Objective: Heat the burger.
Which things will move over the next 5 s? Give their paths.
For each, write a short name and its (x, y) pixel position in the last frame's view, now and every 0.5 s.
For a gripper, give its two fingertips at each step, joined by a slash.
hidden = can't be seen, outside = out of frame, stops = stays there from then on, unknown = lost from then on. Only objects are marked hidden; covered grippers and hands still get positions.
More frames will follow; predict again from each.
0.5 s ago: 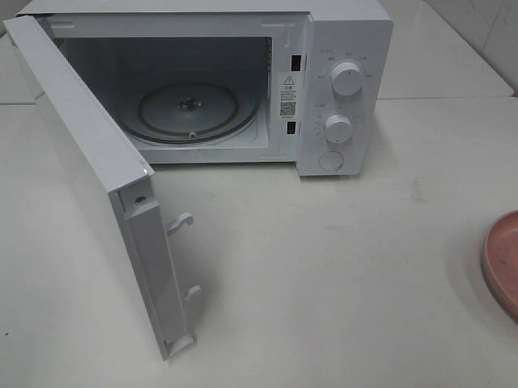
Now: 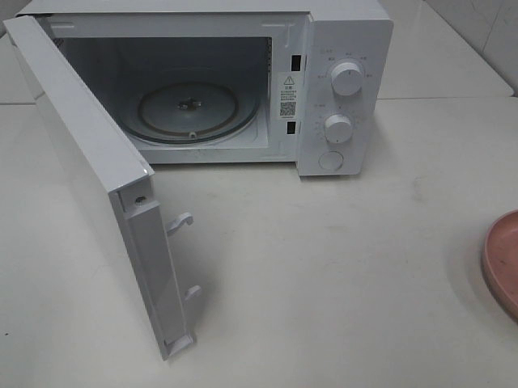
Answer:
white microwave door: (91, 166) (91, 166) (91, 166) (91, 166) (91, 166) (91, 166) (137, 133) (168, 111) (171, 106) (171, 103) (172, 101)
black robot gripper: outside outside outside outside outside (49, 196)/(37, 147) (121, 176)/(106, 131) (187, 152)/(166, 111) (239, 124)/(204, 87) (271, 128)/(235, 94) (303, 133)/(266, 101)

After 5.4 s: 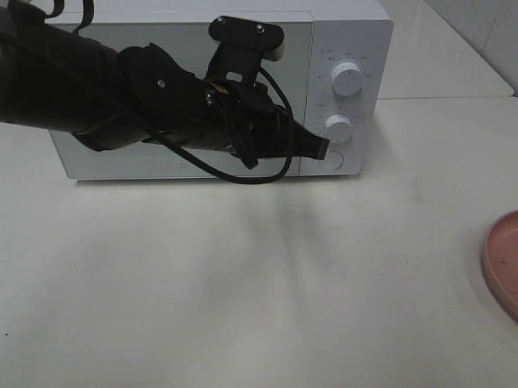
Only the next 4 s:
black robot gripper: (327, 149)/(290, 121) (312, 218)/(299, 182) (245, 257)/(250, 210) (108, 216)/(108, 155) outside outside outside outside outside

